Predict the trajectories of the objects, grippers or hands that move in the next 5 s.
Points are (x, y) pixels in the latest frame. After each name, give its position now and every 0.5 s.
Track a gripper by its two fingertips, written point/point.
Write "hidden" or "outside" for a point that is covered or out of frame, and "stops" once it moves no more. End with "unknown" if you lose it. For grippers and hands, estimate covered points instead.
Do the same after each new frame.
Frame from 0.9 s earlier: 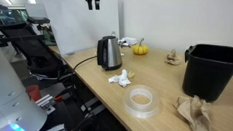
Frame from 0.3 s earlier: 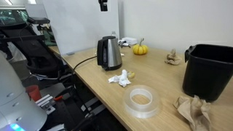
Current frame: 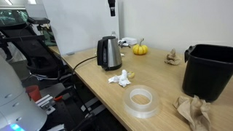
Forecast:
black robot gripper: (113, 16)/(114, 16) (118, 31)/(123, 28) (116, 31)/(123, 28) (118, 49)/(129, 45) (123, 62)/(134, 56) (124, 67)/(136, 61) (125, 70)/(136, 64) (124, 73)/(136, 67) (122, 75)/(134, 70) (124, 75)/(133, 71) (126, 74)/(133, 71)

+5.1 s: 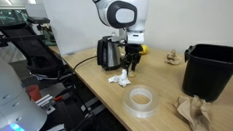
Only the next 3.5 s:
small clear tape dispenser with yellow roll: (131, 74) (132, 69) (136, 57) (143, 51) (151, 55) (154, 61) (153, 64) (153, 66)
black robot gripper: (126, 74)/(133, 71) (128, 70)/(135, 67) (132, 57)/(139, 54) (139, 51)/(148, 49) (148, 56)/(157, 54) (151, 61)/(160, 60) (150, 61)/(163, 59) (149, 60)/(165, 57)

